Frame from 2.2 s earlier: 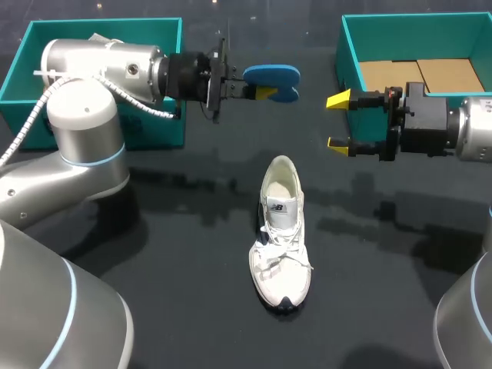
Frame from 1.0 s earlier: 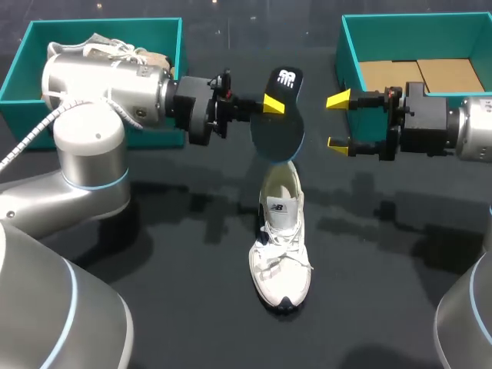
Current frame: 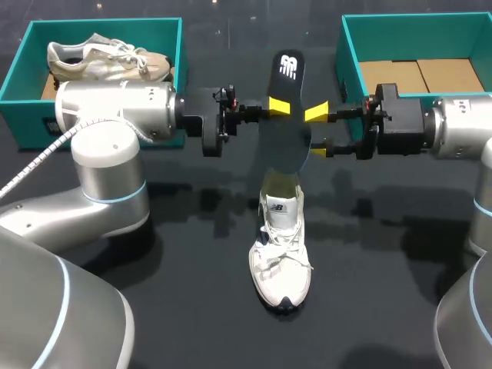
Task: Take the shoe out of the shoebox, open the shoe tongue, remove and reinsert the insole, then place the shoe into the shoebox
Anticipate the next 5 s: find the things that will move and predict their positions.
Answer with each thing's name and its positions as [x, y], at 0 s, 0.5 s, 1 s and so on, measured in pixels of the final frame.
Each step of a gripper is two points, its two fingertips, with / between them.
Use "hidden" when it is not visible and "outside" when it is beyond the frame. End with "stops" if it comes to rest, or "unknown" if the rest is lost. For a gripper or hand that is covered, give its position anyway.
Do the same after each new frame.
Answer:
black and blue insole: [285, 116] [291, 113] [293, 115] [294, 117] [293, 118] [294, 117] [297, 112] [299, 105] [300, 98] [302, 91] [297, 94]
robot's left gripper: [290, 111]/[289, 113] [296, 109]/[296, 111] [298, 111]/[297, 113] [298, 114]/[298, 115] [298, 114]/[297, 116] [296, 116]/[296, 118] [273, 102]/[271, 129] [267, 98]/[266, 136] [262, 96]/[255, 142] [255, 92]/[244, 138] [259, 100]/[245, 146]
robot's right gripper: [304, 117]/[304, 142] [292, 126]/[294, 144] [287, 129]/[288, 141] [286, 131]/[287, 137] [287, 130]/[288, 134] [287, 130]/[287, 132] [292, 123]/[292, 125] [293, 123]/[293, 124] [293, 119]/[294, 120] [295, 116]/[296, 117] [290, 120]/[291, 120]

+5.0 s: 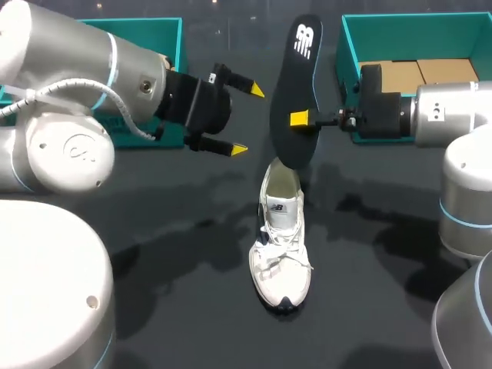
black and blue insole: [297, 94] [294, 95] [292, 96] [291, 98] [292, 100] [289, 104] [287, 107] stops
robot's left gripper: [259, 100]/[245, 146] [256, 111]/[245, 153] [257, 119]/[246, 160] [251, 133]/[239, 174] [250, 136]/[238, 176] [249, 153]/[240, 193] [249, 161]/[239, 200] [249, 161]/[241, 199] [248, 166]/[241, 204] [250, 166]/[244, 204] [252, 167]/[246, 205]
robot's right gripper: [290, 120]/[291, 120] [287, 123]/[288, 123] [285, 125]/[286, 125] [285, 128]/[285, 128] [285, 129]/[286, 128] [282, 136]/[283, 135] [281, 136]/[281, 136] [280, 136]/[280, 135] [282, 138]/[282, 137] [279, 135]/[279, 135] [279, 135]/[279, 135]

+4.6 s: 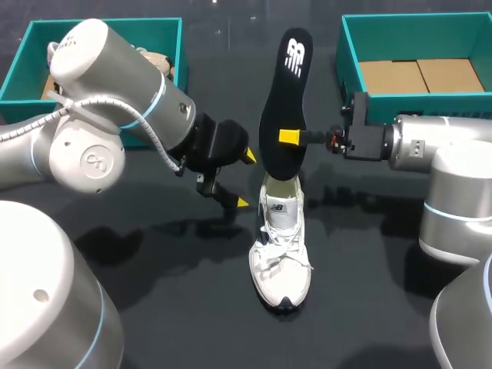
black and blue insole: [285, 106] [285, 107] [284, 105] [283, 105] [282, 107] [281, 113] [281, 115] [281, 117] [281, 116] [284, 122] [283, 131]
robot's right gripper: [279, 135]/[279, 135] [279, 135]/[279, 135] [277, 134]/[278, 134] [276, 134]/[276, 133] [274, 137]/[274, 137] [276, 143]/[276, 143] [274, 145]/[274, 145] [274, 146]/[274, 146] [274, 145]/[274, 144] [278, 152]/[278, 151] [277, 161]/[277, 160]

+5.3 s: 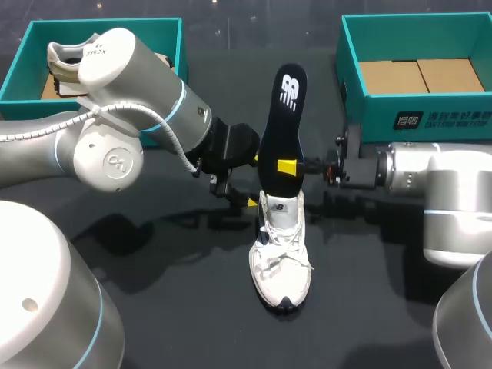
black and blue insole: [283, 137] [281, 145] [281, 156] [281, 165] [282, 171] [281, 171] [280, 170] stops
robot's right gripper: [277, 166]/[277, 165] [274, 173]/[274, 172] [276, 182]/[276, 181] [277, 192]/[277, 191] [277, 199]/[277, 198] [276, 198]/[276, 197] [275, 196]/[275, 194] [275, 194]/[276, 190] [275, 191]/[276, 188] [273, 187]/[273, 184] [271, 180]/[271, 178]

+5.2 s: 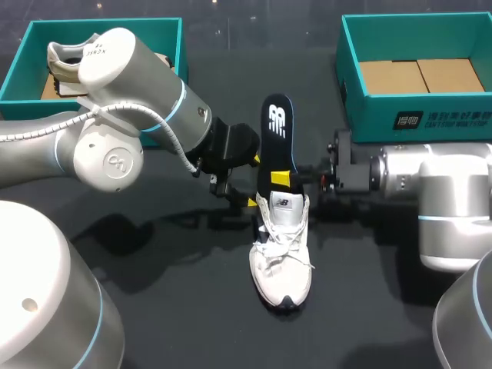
black and blue insole: [279, 167] [279, 168] [281, 182] [281, 184] [280, 186] [279, 186] [280, 195] [281, 204] [281, 205] [283, 207] [285, 219]
robot's right gripper: [271, 177]/[271, 175] [270, 173]/[271, 172] [274, 188]/[274, 188] [272, 195]/[272, 194] [270, 185]/[271, 181] [270, 170]/[271, 169] [271, 184]/[271, 183] [273, 194]/[273, 193] [271, 178]/[271, 175] [270, 175]/[270, 175] [271, 190]/[271, 189]

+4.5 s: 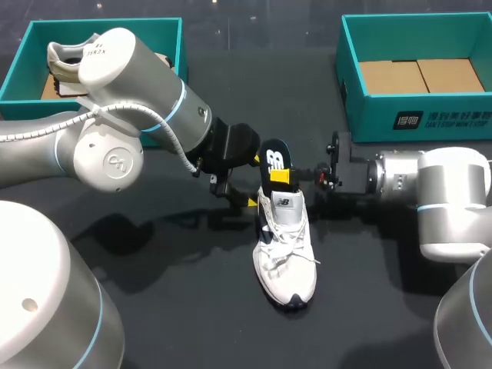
black and blue insole: [283, 207] [285, 219] [284, 218] [285, 220] [285, 228] [285, 228] [285, 228] [286, 230] [286, 233] [287, 237] [287, 232]
robot's right gripper: [270, 175]/[270, 175] [271, 190]/[271, 189] [269, 180]/[270, 177] [270, 173]/[271, 172] [273, 189]/[273, 189] [270, 182]/[272, 178] [271, 177]/[271, 176] [273, 194]/[274, 193] [274, 176]/[276, 174] [274, 189]/[275, 189] [274, 180]/[277, 177]

